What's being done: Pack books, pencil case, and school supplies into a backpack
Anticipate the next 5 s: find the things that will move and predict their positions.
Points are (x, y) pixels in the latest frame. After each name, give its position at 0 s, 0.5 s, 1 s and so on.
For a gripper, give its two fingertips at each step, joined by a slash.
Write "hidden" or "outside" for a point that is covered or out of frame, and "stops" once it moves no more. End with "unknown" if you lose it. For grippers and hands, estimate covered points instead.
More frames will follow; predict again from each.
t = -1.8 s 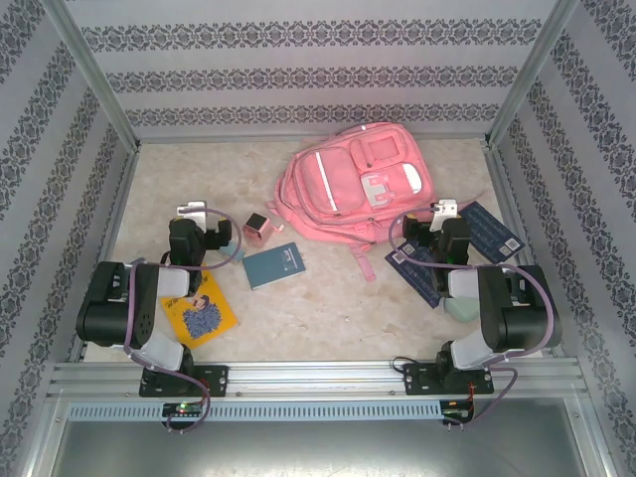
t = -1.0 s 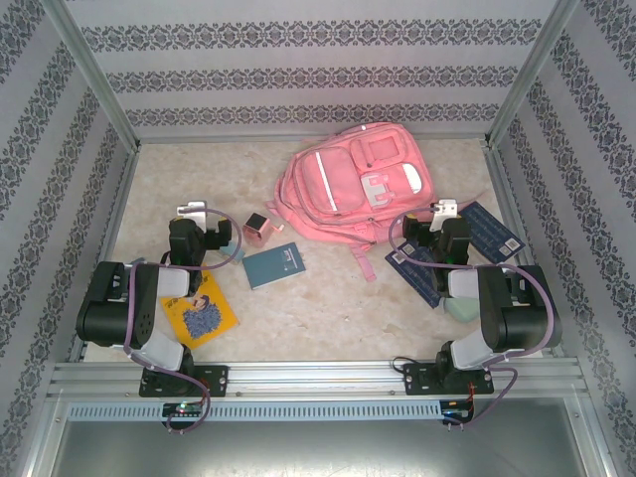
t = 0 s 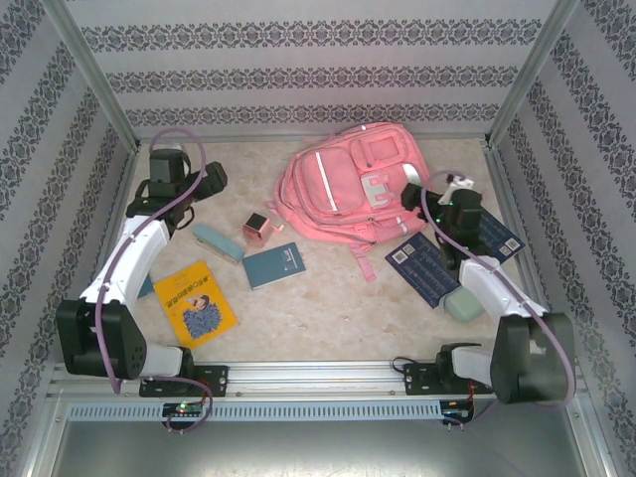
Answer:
robot's left gripper: (170, 182)/(204, 167) (273, 213)/(298, 208) (308, 230)/(332, 230) (320, 234)/(342, 239) (330, 236)/(343, 241) (340, 233)/(348, 237) (343, 233)/(350, 237) (354, 223)/(361, 226) (357, 226)/(364, 228) (360, 226)/(361, 226) (339, 226)/(340, 226)
robot's right gripper: (411, 185)/(441, 195) (382, 213)/(411, 223) (385, 225)/(397, 234) (383, 233)/(392, 244) (382, 233)/(384, 235) (381, 227)/(381, 227) (380, 227)/(380, 227) (379, 221)/(379, 221) stops

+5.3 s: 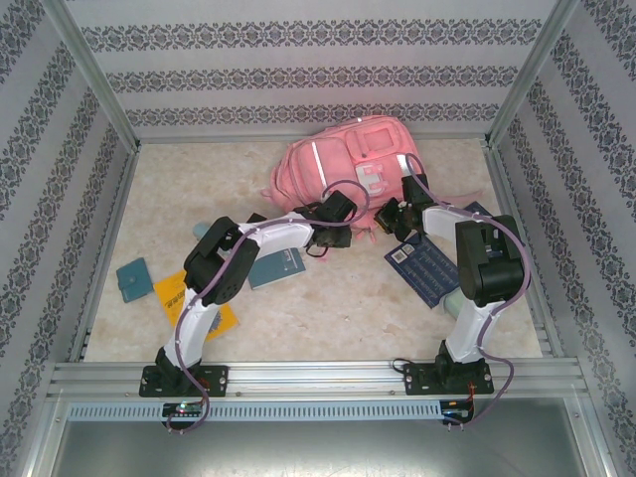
pink backpack: (349, 175) (349, 175) (349, 175) (352, 175) (356, 176) (359, 176) (366, 182) (372, 189) (378, 194) (380, 192) (383, 190)
robot's left gripper: (330, 226)/(338, 226) (348, 221)/(357, 224) (348, 220)/(358, 224) (351, 219)/(352, 220) (328, 211)/(328, 211) (294, 207)/(295, 207) (324, 220)/(324, 220) (348, 236)/(348, 236) (346, 239)/(347, 239) (343, 237)/(344, 237) (332, 230)/(333, 230)
robot's right gripper: (378, 220)/(378, 220) (378, 220)/(378, 220) (377, 220)/(377, 220) (378, 220)/(378, 220) (389, 214)/(389, 214) (397, 212)/(397, 212) (419, 196)/(429, 210) (390, 234)/(402, 248) (367, 238)/(381, 253) (373, 240)/(373, 240) (387, 235)/(387, 235)

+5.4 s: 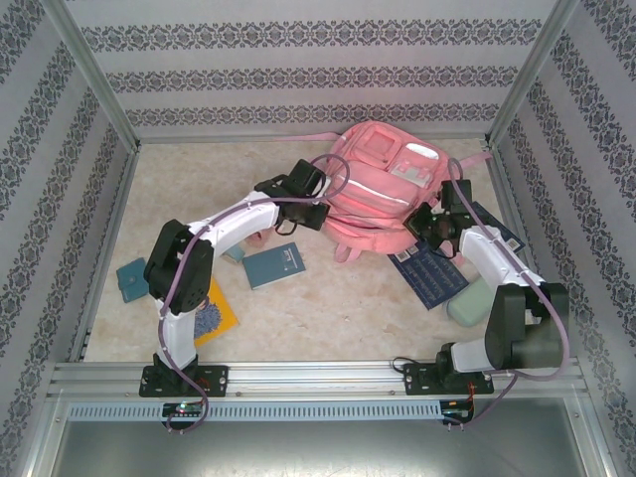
pink backpack: (385, 188) (365, 190) (356, 193) (353, 196) (351, 195) (358, 192) (363, 187) (363, 186) (359, 190) (359, 189) (367, 190)
robot's left gripper: (309, 206)/(310, 206) (311, 221)/(312, 221) (345, 238)/(345, 239) (353, 238)/(353, 239) (349, 243)/(350, 243) (333, 234)/(333, 234) (298, 207)/(299, 207) (286, 204)/(299, 206) (284, 214)/(307, 210) (298, 214)/(319, 209) (288, 198)/(304, 193)
robot's right gripper: (408, 224)/(408, 224) (407, 221)/(407, 221) (418, 191)/(429, 201) (383, 238)/(396, 253) (376, 246)/(376, 246) (399, 232)/(399, 232) (410, 223)/(410, 223) (400, 223)/(400, 223) (382, 203)/(399, 209) (391, 203)/(408, 206) (354, 226)/(368, 227)

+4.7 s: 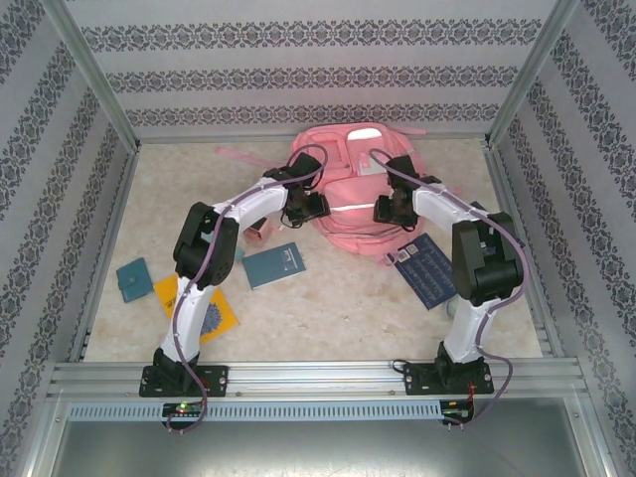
pink backpack: (360, 188) (372, 191) (374, 185) (375, 181) (375, 181) (375, 181) (373, 181) (367, 181) stops
navy blue book: (427, 271) (427, 271) (426, 273) (426, 273) (426, 273) (419, 271) (407, 271) (377, 278) (372, 279) stops
robot's left gripper: (299, 210)/(316, 205) (287, 189)/(303, 184) (277, 179)/(300, 173) (254, 171)/(285, 160) (271, 214)/(305, 206) (274, 219)/(309, 212) (268, 226)/(303, 219) (266, 236)/(300, 227) (305, 255)/(330, 251) (329, 267)/(350, 266) (342, 268)/(359, 268)
robot's right gripper: (380, 217)/(395, 219) (326, 233)/(340, 234) (313, 221)/(327, 223) (310, 206)/(327, 209) (385, 218)/(413, 227) (400, 263)/(431, 277) (365, 264)/(395, 278) (318, 264)/(348, 275) (380, 268)/(401, 276) (388, 280)/(400, 284) (387, 280)/(397, 284)

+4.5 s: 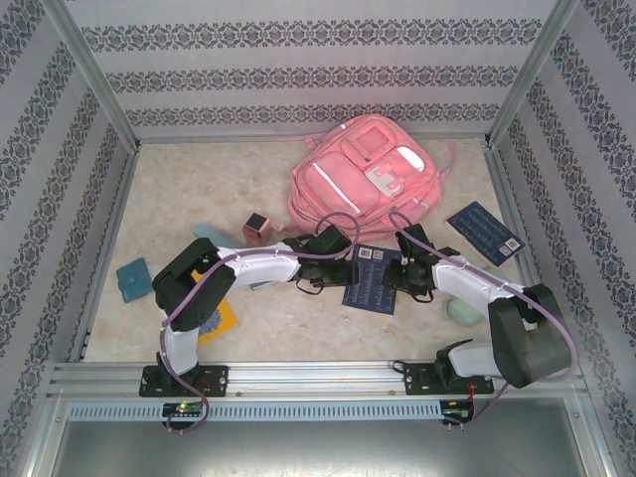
navy blue book: (372, 279) (372, 279) (372, 279) (373, 279) (367, 276) (332, 259) (298, 242) (270, 229) (269, 232) (283, 224) (313, 196)
robot's left gripper: (329, 267)/(350, 266) (342, 268)/(359, 268) (348, 272)/(363, 271) (358, 276)/(370, 271) (361, 267)/(370, 263) (358, 259)/(360, 258) (298, 229)/(301, 228) (253, 225)/(256, 223) (252, 227)/(256, 226) (270, 217)/(273, 215) (299, 188)/(301, 186)
robot's right gripper: (388, 280)/(400, 284) (387, 280)/(397, 284) (388, 280)/(398, 283) (394, 277)/(404, 280) (385, 276)/(395, 279) (381, 256)/(397, 260) (352, 218)/(369, 216) (327, 209)/(344, 202) (335, 204)/(335, 204) (342, 178)/(342, 178) (349, 163)/(349, 163)

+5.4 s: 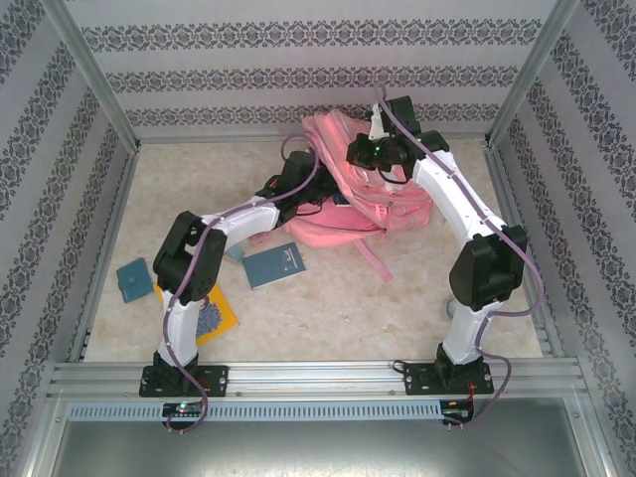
navy blue book: (342, 180) hidden (368, 183) (368, 185) hidden hidden hidden hidden hidden hidden hidden
navy blue book: hidden (486, 234) (486, 234) (486, 234) (486, 234) (486, 234) (486, 234) (477, 240) (467, 249) (446, 259) (396, 274)
mint green pencil case: (480, 297) (480, 297) (480, 297) (480, 297) (480, 297) (480, 297) (480, 297) (477, 300) (474, 303) (471, 306) (469, 308)
robot's left gripper: (333, 168)/(335, 166) (360, 167)/(362, 165) (353, 179)/(366, 170) (328, 189)/(354, 179) (273, 184)/(303, 173) (255, 187)/(286, 177) (250, 201)/(282, 192) (250, 205)/(281, 196) (249, 208)/(280, 199) stops
robot's right gripper: (349, 154)/(349, 154) (355, 148)/(355, 148) (360, 145)/(360, 145) (360, 148)/(360, 148) (354, 159)/(354, 159) (355, 157)/(373, 162) (440, 191)/(451, 200) (450, 213)/(450, 213) (443, 236)/(443, 236) (410, 268)/(410, 268) (347, 283)/(347, 283)

